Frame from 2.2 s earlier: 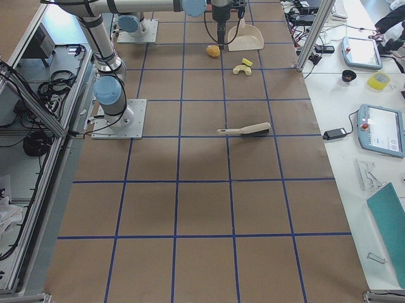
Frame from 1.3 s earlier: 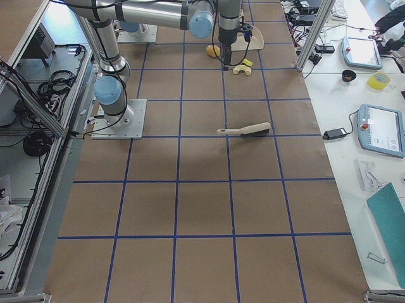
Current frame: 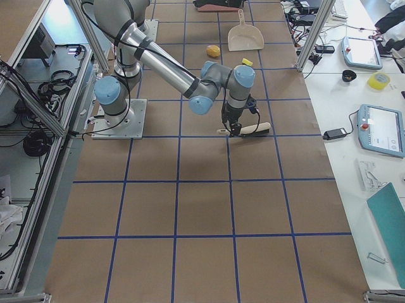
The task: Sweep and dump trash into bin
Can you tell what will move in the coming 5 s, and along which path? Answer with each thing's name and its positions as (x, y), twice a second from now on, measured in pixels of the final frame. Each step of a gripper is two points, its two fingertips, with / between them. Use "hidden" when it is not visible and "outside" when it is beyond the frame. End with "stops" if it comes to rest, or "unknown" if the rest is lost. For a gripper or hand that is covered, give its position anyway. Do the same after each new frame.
beige hand brush with dark bristles: (249, 130) (249, 130) (249, 130) (250, 125) (246, 111) (241, 97) (236, 82) (237, 72) (239, 64) (240, 59) (241, 55)
pale yellow curved piece: (242, 69) (242, 69) (242, 69) (242, 69) (242, 69) (242, 69) (242, 69) (242, 65) (243, 60) (244, 53) (245, 46)
small yellow sponge: (247, 62) (247, 62) (247, 62) (247, 62) (247, 62) (247, 62) (247, 62) (248, 59) (250, 56) (252, 50) (255, 44)
robot's left gripper: (229, 7)/(243, 8) (235, 11)/(248, 10) (238, 16)/(251, 14) (238, 18)/(251, 17) (238, 20)/(250, 19) (242, 21)/(247, 21) (245, 19)/(249, 19) (247, 23)/(252, 22) stops
robot's right gripper: (224, 124)/(231, 137) (221, 127)/(227, 139) (222, 133)/(224, 138) (224, 127)/(225, 131) (220, 98)/(221, 101) (213, 80)/(212, 82) (211, 71)/(210, 73) (211, 66)/(210, 69) (215, 57)/(215, 60) (218, 45)/(218, 48) (218, 48)/(218, 51)

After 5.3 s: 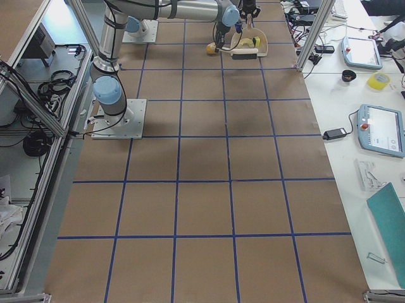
beige hand brush with dark bristles: (242, 53) (230, 58) (219, 63) (210, 68) (210, 68) (211, 67) (211, 67) (210, 64) (210, 58) (210, 52) (211, 44)
beige dustpan: (249, 41) (249, 41) (249, 41) (249, 41) (249, 41) (246, 38) (242, 34) (230, 31) (220, 33) (212, 35) (214, 36)
orange bread roll: (213, 49) (213, 49) (213, 49) (213, 49) (213, 49) (213, 49) (213, 49) (213, 49) (214, 48) (214, 46) (213, 41)
pale yellow curved piece: (246, 42) (246, 42) (246, 42) (246, 42) (246, 42) (242, 39) (238, 36) (226, 33) (216, 34) (210, 37) (211, 36)
small yellow sponge: (256, 41) (256, 41) (256, 41) (256, 41) (256, 41) (253, 38) (249, 35) (237, 33) (227, 34) (220, 37) (223, 36)
robot's left gripper: (247, 23)/(252, 23) (247, 23)/(252, 23) (247, 23)/(252, 22) (247, 23)/(252, 22) (247, 23)/(252, 22) (247, 23)/(252, 22) (245, 17)/(250, 17) (232, 13)/(236, 14) (216, 16)/(221, 16) (212, 20)/(217, 20) (213, 21)/(218, 21)
robot's right gripper: (215, 50)/(216, 52) (200, 55)/(199, 57) (190, 52)/(188, 54) (188, 52)/(186, 53) (188, 52)/(186, 53) (189, 51)/(187, 53) (189, 51)/(187, 53) (189, 49)/(187, 51) (184, 46)/(183, 48) (186, 44)/(186, 46) (186, 37)/(186, 39)

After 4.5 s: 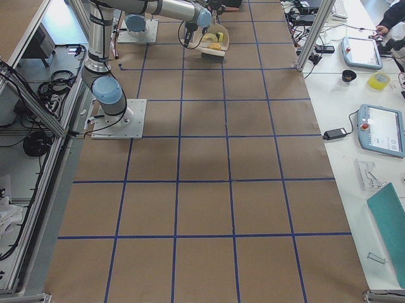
beige hand brush with dark bristles: (210, 52) (210, 44) (213, 44) (222, 59) (238, 78) (254, 96) (253, 109) (252, 123) (251, 126) (250, 127) (248, 126)
beige dustpan: (212, 35) (214, 36) (214, 36) (212, 33) (217, 18) (221, 3) hidden hidden hidden hidden hidden
orange bread roll: (215, 47) (213, 41) (213, 38) (213, 39) hidden hidden hidden hidden hidden hidden hidden
small yellow sponge: (220, 37) (222, 36) (223, 36) (222, 34) (225, 18) (228, 1) hidden hidden hidden hidden hidden
robot's left gripper: (212, 19)/(217, 20) (213, 21)/(218, 21) (213, 21)/(218, 21) (212, 21)/(216, 22) (222, 6)/(226, 6) outside outside outside outside outside outside
robot's right gripper: (186, 44)/(185, 47) (186, 37)/(186, 40) (187, 40)/(187, 43) (198, 51)/(197, 53) (214, 69)/(213, 72) (226, 90)/(226, 94) (227, 114)/(228, 118) (225, 121)/(226, 125) (223, 122)/(223, 126) stops

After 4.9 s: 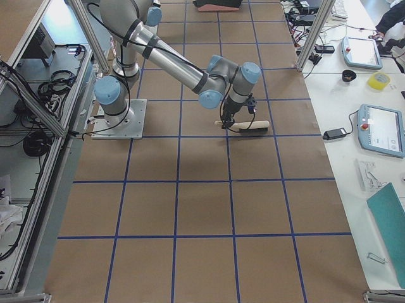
beige dustpan: hidden hidden hidden hidden hidden hidden hidden (233, 8) (239, 17) (245, 28) (245, 32)
robot's left gripper: outside outside outside outside outside outside outside outside (240, 2)/(245, 2) (242, 14)/(247, 14) (241, 19)/(246, 19)
robot's right gripper: (222, 121)/(223, 129) (223, 119)/(224, 129) (224, 118)/(225, 129) (232, 109)/(233, 123) (238, 88)/(240, 102) (238, 61)/(239, 74) (232, 41)/(231, 52) (231, 34)/(229, 45) (224, 36)/(224, 47) (226, 41)/(227, 52) (224, 35)/(224, 46)

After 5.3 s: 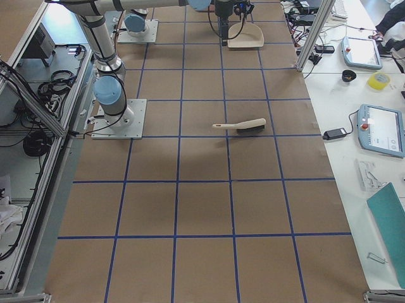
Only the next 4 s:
robot's left gripper: (241, 20)/(245, 20) (240, 20)/(245, 20) (241, 21)/(245, 20) (240, 21)/(245, 21) (239, 17)/(250, 16) (241, 1)/(251, 5) outside outside outside

